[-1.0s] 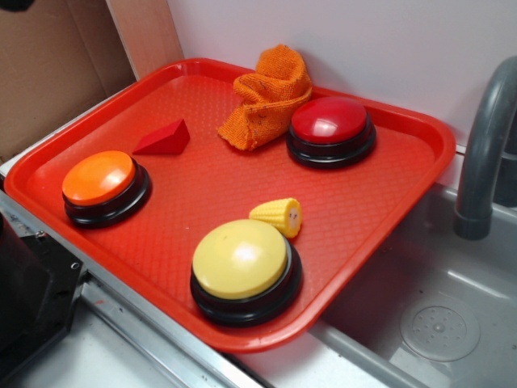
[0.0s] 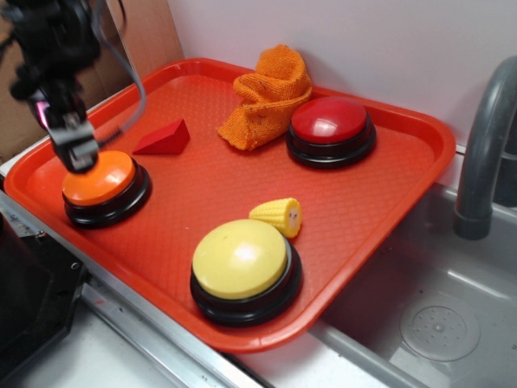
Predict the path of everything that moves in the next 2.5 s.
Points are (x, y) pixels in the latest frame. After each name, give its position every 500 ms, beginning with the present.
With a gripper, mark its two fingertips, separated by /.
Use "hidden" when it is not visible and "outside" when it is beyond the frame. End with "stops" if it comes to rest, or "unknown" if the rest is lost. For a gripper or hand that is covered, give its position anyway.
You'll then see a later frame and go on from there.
orange button with black base: (107, 189) (101, 190) (90, 185) (103, 188) stops
robot's right gripper: (56, 127)/(80, 159) (126, 163)/(148, 199) (96, 141)/(119, 174) (38, 112)/(66, 136) (27, 98)/(58, 122) (28, 94)/(58, 119)

